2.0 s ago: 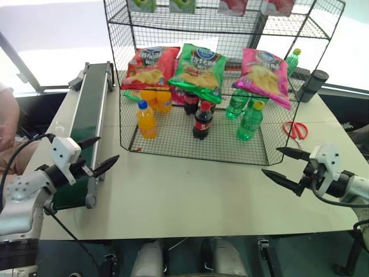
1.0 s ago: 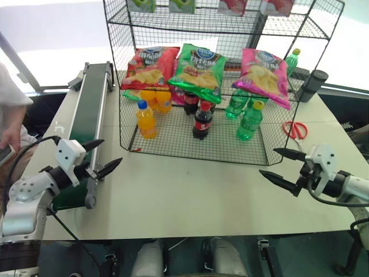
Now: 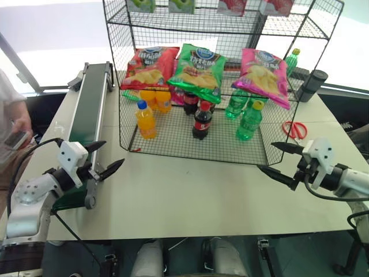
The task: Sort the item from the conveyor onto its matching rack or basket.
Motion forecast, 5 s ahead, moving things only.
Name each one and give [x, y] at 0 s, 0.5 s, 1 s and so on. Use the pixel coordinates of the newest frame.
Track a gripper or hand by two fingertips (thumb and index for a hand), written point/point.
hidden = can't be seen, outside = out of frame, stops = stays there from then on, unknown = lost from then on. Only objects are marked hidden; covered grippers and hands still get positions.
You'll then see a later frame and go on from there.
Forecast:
pink chip bag: [263, 77] [263, 77] [234, 78] [162, 81] [57, 74] [65, 56] [91, 77] [92, 80] [92, 83] [89, 93] [86, 104]
smartphone: [16, 140] hidden hidden hidden hidden [30, 102] hidden hidden [45, 107] [45, 105] [44, 104]
left gripper: [107, 141]/[125, 159] [110, 141]/[128, 158] [111, 141]/[129, 158] [111, 142]/[129, 159] [110, 144]/[128, 160] [109, 145]/[127, 161] [107, 149]/[125, 164] [94, 144]/[116, 159] [82, 139]/[106, 154] [50, 137]/[73, 159] [47, 140]/[66, 162]
right gripper: [270, 144]/[257, 166] [268, 142]/[254, 164] [267, 141]/[253, 163] [267, 143]/[253, 165] [266, 144]/[253, 165] [262, 144]/[250, 165] [259, 142]/[247, 164] [250, 139]/[238, 161] [242, 136]/[230, 158] [209, 141]/[203, 168] [204, 151]/[201, 179]
human hand on the left: outside [238, 68]/[244, 54] [219, 66]/[226, 51] [164, 62]/[167, 45] [52, 44]/[49, 30] [58, 45]/[61, 39] [100, 87]/[106, 90] [63, 118]/[69, 122] [27, 148]/[32, 154] [20, 166]/[28, 169] [22, 162]/[30, 166]
human hand on the right: [13, 130]/[21, 148] outside outside outside outside [34, 97]/[42, 108] [36, 105]/[44, 111] [43, 102]/[51, 110] [50, 98]/[57, 109] [49, 96]/[55, 109] [48, 95]/[52, 107]

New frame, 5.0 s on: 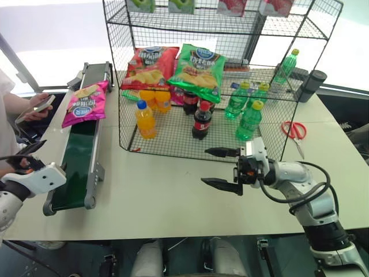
pink chip bag: [86, 104] [83, 116] [81, 127] [80, 136] [79, 144] [106, 149] [141, 157] [163, 157] [181, 156] [203, 158] [280, 72]
left gripper: [47, 140]/[66, 162] [53, 142]/[72, 163] [59, 143]/[74, 163] [67, 147]/[75, 161] [75, 151]/[77, 158] [101, 156]/[101, 158] [136, 163]/[132, 160] [156, 162]/[151, 158] [161, 157]/[158, 157] [156, 151]/[157, 162] [166, 130]/[176, 145]
right gripper: [204, 151]/[201, 179] [207, 150]/[201, 177] [208, 149]/[202, 176] [208, 148]/[202, 175] [209, 147]/[202, 174] [207, 154]/[204, 178] [205, 162]/[206, 183] [203, 167]/[202, 186] [208, 171]/[205, 186] [219, 173]/[217, 178] [277, 106]/[273, 110]
human hand on the left: [22, 162]/[30, 166] [25, 153]/[33, 159] [26, 150]/[34, 155] [26, 150]/[34, 154] [25, 150]/[33, 152] [24, 151]/[31, 153] [23, 152]/[30, 154] [24, 151]/[31, 154] [26, 149]/[33, 152] [28, 148]/[35, 150] [31, 130]/[37, 140]
human hand on the right: [48, 95]/[52, 107] [47, 95]/[52, 107] [46, 95]/[51, 107] [46, 95]/[52, 108] [46, 96]/[52, 108] [44, 96]/[50, 109] [42, 97]/[48, 110] [43, 97]/[49, 110] [47, 97]/[53, 109] [51, 98]/[57, 108] [54, 100]/[53, 117]

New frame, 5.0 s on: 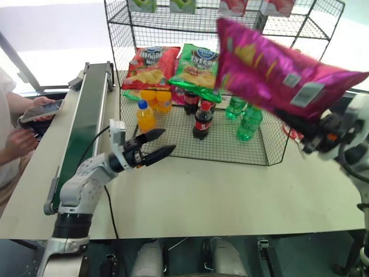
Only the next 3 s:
pink chip bag: [280, 72] [276, 68] [263, 62] [265, 67] [258, 65] [258, 65] [257, 61]
smartphone: [42, 111] [54, 112] [65, 107] stops
left gripper: [166, 130]/[176, 145] [173, 117]/[186, 136] [174, 119]/[189, 136] [176, 120]/[191, 138] [178, 122]/[194, 140] [178, 122]/[194, 142] [176, 125]/[191, 144]
right gripper: [277, 106]/[273, 110] [299, 75]/[302, 67] [282, 72]/[286, 64] [275, 80]/[281, 73] [258, 88]/[264, 84] [257, 89]/[267, 78] [264, 86]/[270, 81]
human hand on the left: [31, 130]/[37, 140] [32, 119]/[42, 123] [46, 118]/[50, 122] [28, 134]/[33, 141] [14, 135]/[17, 142] [28, 123]/[35, 128] [23, 125]/[31, 131]
human hand on the right: [54, 100]/[53, 117] [56, 103]/[47, 121] [60, 98]/[57, 106] [60, 91]/[64, 95] outside [20, 119]/[23, 125] [20, 122]/[25, 129]

